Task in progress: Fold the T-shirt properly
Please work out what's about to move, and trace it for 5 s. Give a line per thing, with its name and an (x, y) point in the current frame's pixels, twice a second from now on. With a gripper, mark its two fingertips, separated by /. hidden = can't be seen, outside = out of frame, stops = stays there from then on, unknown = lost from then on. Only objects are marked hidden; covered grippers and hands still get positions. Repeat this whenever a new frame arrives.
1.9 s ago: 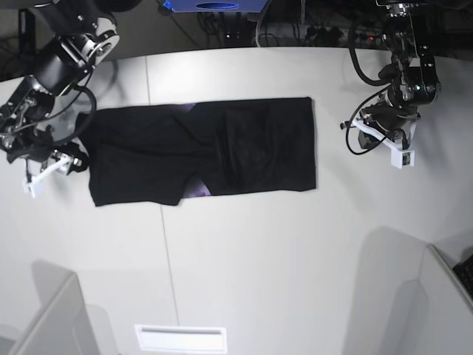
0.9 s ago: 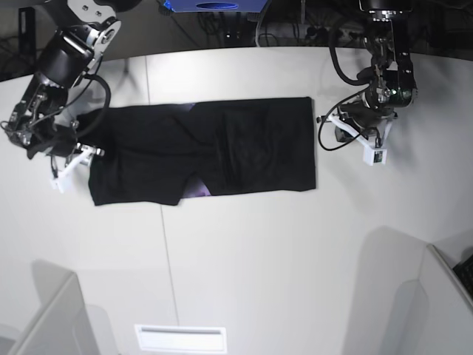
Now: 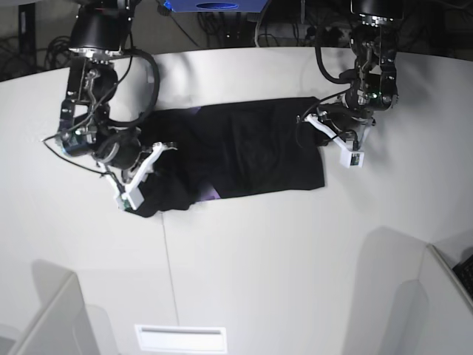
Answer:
black T-shirt with sun print: (225, 153) (243, 153) (261, 153) (271, 152) (274, 148) (275, 145) (277, 144) (280, 143) (282, 142) (282, 142) (276, 143)
robot's left gripper: (314, 139)/(314, 139) (315, 137)/(315, 137) (315, 136)/(315, 136) (315, 132)/(315, 132) (332, 131)/(332, 131) (351, 119)/(351, 119) (411, 122)/(411, 122) (441, 119)/(441, 119) (391, 124)/(370, 133) (331, 133)/(307, 147) (301, 139)/(296, 141)
robot's right gripper: (167, 176)/(165, 176) (216, 180)/(213, 181) (271, 177)/(269, 178) (307, 161)/(305, 162) (313, 150)/(310, 151) (315, 138)/(297, 145) (343, 129)/(322, 143) (349, 131)/(343, 136) (249, 183)/(249, 183) (222, 174)/(222, 174) (164, 155)/(164, 155)

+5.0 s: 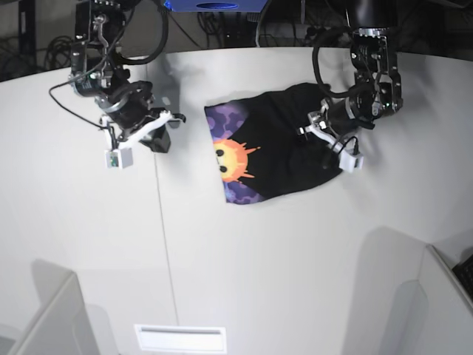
black T-shirt with sun print: (276, 143) (266, 144) (256, 144) (246, 144) (236, 140) (230, 139) (229, 143) stops
robot's left gripper: (301, 139)/(296, 141) (290, 152)/(285, 148) (280, 166)/(277, 159) (240, 163)/(239, 156) (228, 159)/(228, 153) (225, 164)/(225, 157) (219, 210)/(216, 167) (246, 230)/(246, 229) (305, 171)/(305, 171) (324, 101)/(324, 101) (303, 4)/(303, 4)
robot's right gripper: (164, 155)/(164, 155) (135, 113)/(135, 113) (135, 90)/(135, 90) (131, 96)/(131, 96) (133, 101)/(133, 101) (133, 104)/(133, 104) (133, 104)/(133, 104) (122, 109)/(122, 109) (117, 84)/(117, 84) (119, 20)/(119, 20) outside

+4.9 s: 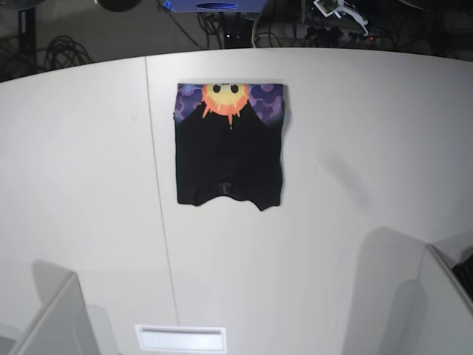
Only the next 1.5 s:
robot's left gripper: (303, 20)/(303, 20) outside outside (302, 14)/(302, 14)

